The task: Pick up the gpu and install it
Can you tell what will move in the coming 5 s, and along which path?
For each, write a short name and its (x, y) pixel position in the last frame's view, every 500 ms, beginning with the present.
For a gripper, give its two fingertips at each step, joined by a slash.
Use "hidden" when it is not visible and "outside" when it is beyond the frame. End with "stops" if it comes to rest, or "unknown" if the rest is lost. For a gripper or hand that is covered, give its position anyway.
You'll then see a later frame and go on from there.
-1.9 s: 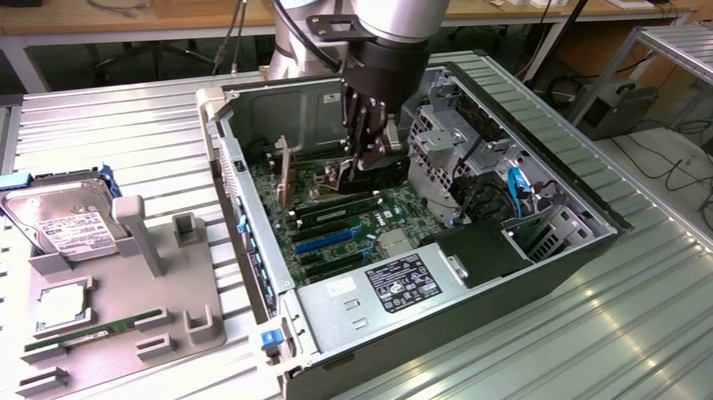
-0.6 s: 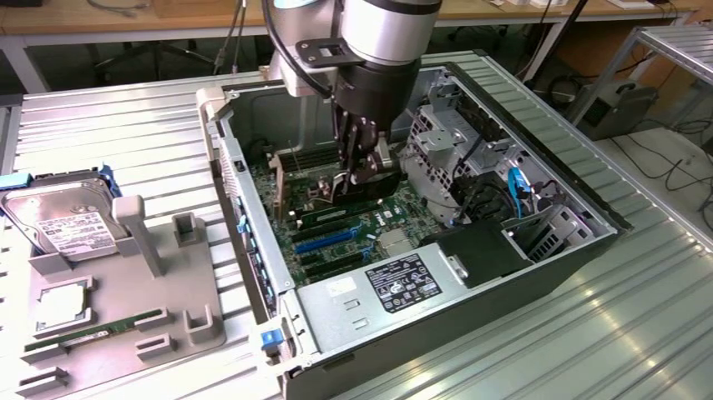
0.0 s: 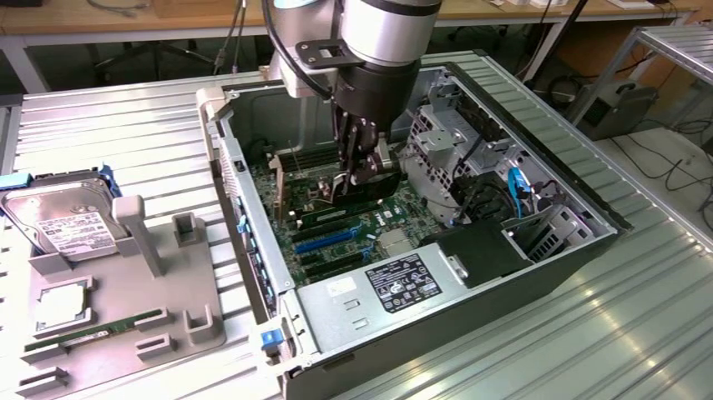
graphics card with metal bracket: (339, 191) (339, 191) (337, 202) (335, 219) (334, 220) (333, 221) (332, 222) stops
gripper: (346, 180)/(351, 190) (346, 180)/(351, 190) (345, 182)/(350, 192) (340, 212)/(344, 222) (337, 215)/(341, 224) (336, 215)/(341, 225) stops

